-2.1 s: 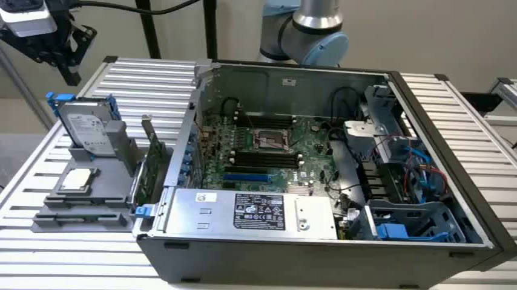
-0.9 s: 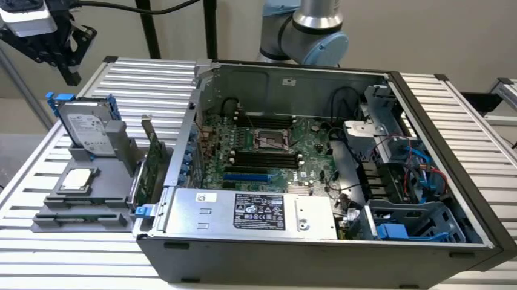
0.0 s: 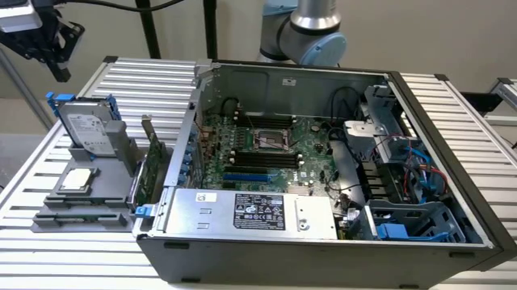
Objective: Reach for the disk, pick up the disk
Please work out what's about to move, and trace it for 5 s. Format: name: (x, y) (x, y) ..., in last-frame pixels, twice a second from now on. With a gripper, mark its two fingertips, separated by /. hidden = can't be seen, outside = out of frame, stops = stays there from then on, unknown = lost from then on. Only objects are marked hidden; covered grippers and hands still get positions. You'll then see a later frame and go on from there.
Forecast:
gripper: (67, 80)/(66, 80) (58, 77)/(58, 77) stops

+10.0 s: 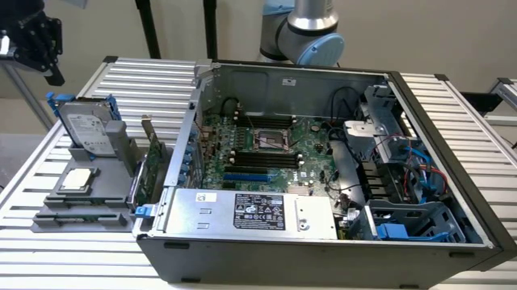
gripper: (60, 85)/(60, 85) (61, 85)/(61, 85) (62, 85)/(61, 86) (64, 83)/(59, 88) (68, 80)/(57, 94) (70, 82)/(58, 99) (72, 86)/(60, 103) (74, 90)/(62, 107) (75, 93)/(64, 110) (76, 96)/(65, 112) (78, 99)/(66, 116)

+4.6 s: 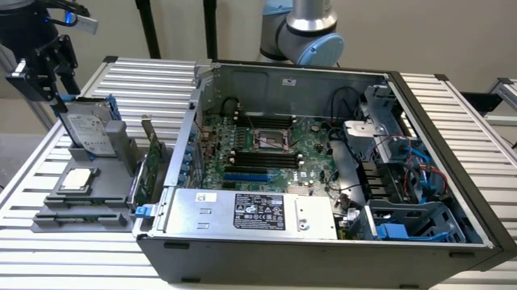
gripper: (77, 96)/(65, 113) (78, 100)/(67, 116) (79, 103)/(68, 120) (79, 103)/(68, 120) (79, 103)/(68, 120) (79, 103)/(68, 120) (80, 103)/(69, 119) (79, 104)/(68, 121) (80, 105)/(68, 121) (79, 106)/(69, 121) (78, 110)/(71, 119)

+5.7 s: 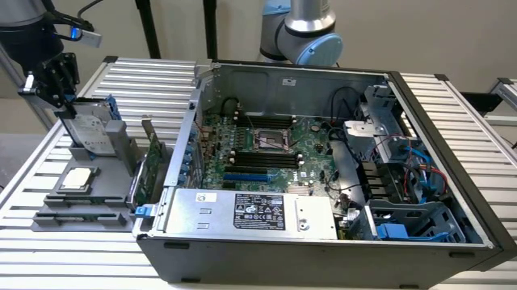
hard disk in blue caddy: (91, 126) (91, 126) (91, 126) (91, 126) (91, 126) (90, 124) (87, 117) (84, 110) (80, 101) (76, 90) (75, 82)
gripper: (77, 111)/(72, 118) (77, 111)/(72, 118) (77, 111)/(72, 118) (77, 111)/(72, 118) (77, 111)/(72, 118) (75, 108)/(70, 115) (72, 101)/(66, 109) (67, 92)/(60, 99) (61, 82)/(55, 90) (56, 72)/(50, 80) (53, 62)/(46, 69)

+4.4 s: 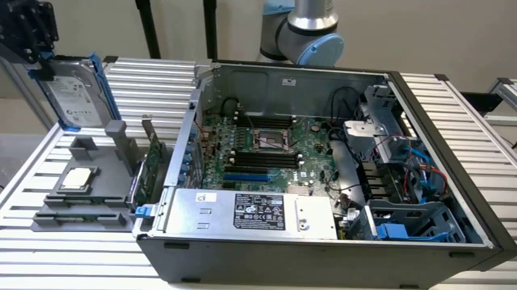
hard disk in blue caddy: (77, 91) (75, 84) (76, 76) (80, 68) (87, 60) (98, 52) (110, 47) (122, 42) (134, 41) (145, 41) (158, 42)
gripper: (57, 74)/(50, 82) (54, 64)/(47, 71) (53, 54)/(46, 61) (59, 45)/(52, 52) (67, 36)/(60, 44) (76, 28)/(69, 35) (86, 21)/(79, 28) (96, 14)/(90, 22) (108, 11)/(102, 19) (120, 11)/(115, 19) (134, 12)/(129, 20)

